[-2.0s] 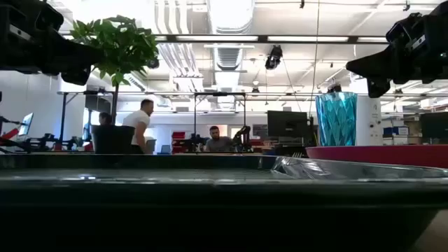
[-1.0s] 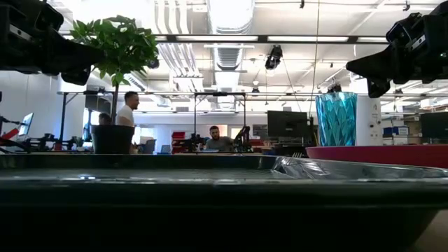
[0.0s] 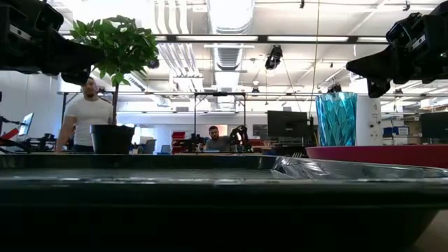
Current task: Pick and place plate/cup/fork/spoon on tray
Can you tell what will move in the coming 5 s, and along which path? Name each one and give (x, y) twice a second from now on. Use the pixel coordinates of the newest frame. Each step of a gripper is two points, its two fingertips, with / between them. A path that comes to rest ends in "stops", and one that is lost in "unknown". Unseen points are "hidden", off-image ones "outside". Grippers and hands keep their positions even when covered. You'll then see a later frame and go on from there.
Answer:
robot's left gripper: (103, 55)/(103, 55) (103, 55)/(103, 55) (103, 55)/(103, 55) (99, 8)/(99, 8) outside (116, 22)/(115, 19) (174, 61)/(176, 56) (224, 93)/(228, 90) (221, 122)/(232, 118) (213, 151)/(224, 149) (223, 152)/(233, 151)
robot's right gripper: (347, 69)/(347, 69) (343, 76)/(343, 76) (343, 68)/(343, 68) (345, 54)/(345, 54) (345, 54)/(345, 54) (346, 53)/(346, 53) (357, 4)/(356, 4) outside outside outside outside

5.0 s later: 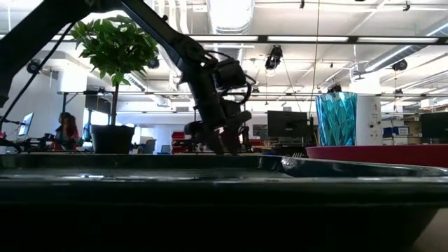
metal spoon: hidden hidden hidden hidden hidden (162, 102) (113, 121) (51, 146) (13, 160) stops
robot's left gripper: (223, 152)/(233, 151) (223, 154)/(233, 152) (222, 157)/(233, 155) (222, 165)/(222, 165) (215, 145)/(215, 145) (176, 104)/(176, 104) (91, 84)/(91, 84) outside (3, 119)/(3, 119) (51, 145)/(51, 145) (47, 160)/(47, 160)

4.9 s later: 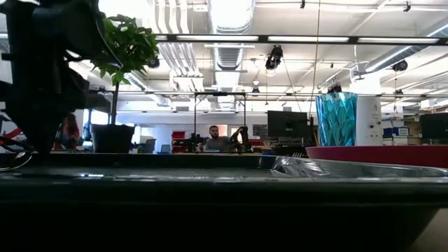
metal spoon: (13, 160) (10, 160) (8, 159) (5, 151) hidden hidden hidden hidden hidden hidden hidden
robot's left gripper: (46, 153)/(46, 153) (44, 167)/(44, 167) (15, 165)/(15, 165) (4, 148)/(4, 148) (17, 167)/(17, 167) (20, 146)/(20, 146) (143, 59)/(143, 59) (125, 13)/(125, 13) (108, 15)/(108, 15) (105, 20)/(105, 20) (106, 19)/(106, 19)
robot's right gripper: outside outside outside outside outside outside outside (315, 27)/(315, 28) (296, 59)/(301, 62) (305, 60)/(314, 66) (389, 43)/(400, 50)

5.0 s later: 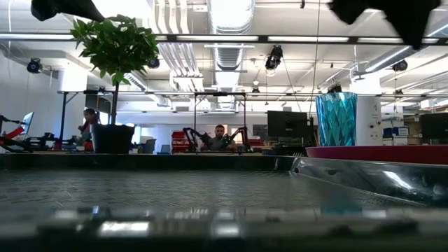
red plate: (386, 156) (386, 156) (386, 156) (386, 156) (386, 156) (384, 155) (369, 149) (321, 122) (229, 62) (161, 86) (117, 132)
robot's left gripper: (106, 19)/(106, 19) (108, 20)/(108, 20) (114, 18)/(114, 18) (117, 19)/(117, 19) (113, 16)/(113, 16) (111, 14)/(111, 14) (111, 15)/(111, 15) (115, 15)/(115, 15) (116, 15)/(116, 15) (116, 15)/(116, 15) (114, 18)/(114, 18)
robot's right gripper: (389, 43)/(400, 50) (438, 83)/outside (443, 103)/outside (398, 112)/(419, 121) (389, 130)/(409, 135) (407, 153)/(427, 153) (397, 167)/(400, 167) (359, 125)/(359, 125) (289, 65)/(289, 65) (224, 133)/(224, 134) (192, 153)/(192, 153)

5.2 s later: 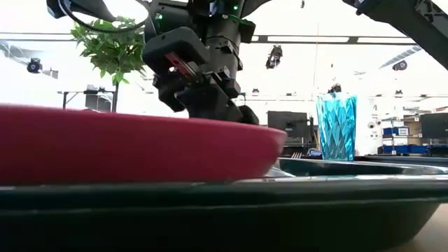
red plate: (127, 151) (102, 154) (102, 154) (102, 153) (109, 151) (127, 150) (133, 148) stops
robot's right gripper: (194, 146)/(194, 146) (171, 137)/(171, 137) (162, 130)/(168, 135) (184, 135)/(188, 138) (230, 159)/(230, 159) (263, 163)/(263, 163) (246, 104)/(246, 104) (268, 48)/(271, 49) (288, 54)/(294, 55) (323, 82)/(330, 83) (321, 83)/(328, 85)

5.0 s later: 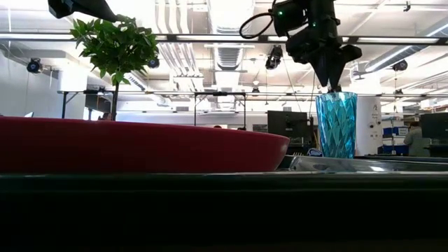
blue faceted cup: (337, 127) (337, 127) (334, 127) (330, 121) (310, 113) (280, 106) (257, 100) (256, 102) (262, 109) (260, 109) (263, 100)
robot's right gripper: (321, 83)/(328, 85) (313, 89)/(321, 90) (319, 101)/(326, 102) (324, 105)/(324, 105) (283, 51)/(283, 51) (252, 50)/(252, 50) (238, 66)/(238, 66) (237, 68)/(238, 68) (245, 82)/(245, 82) (237, 76)/(238, 76) (243, 67)/(243, 67)

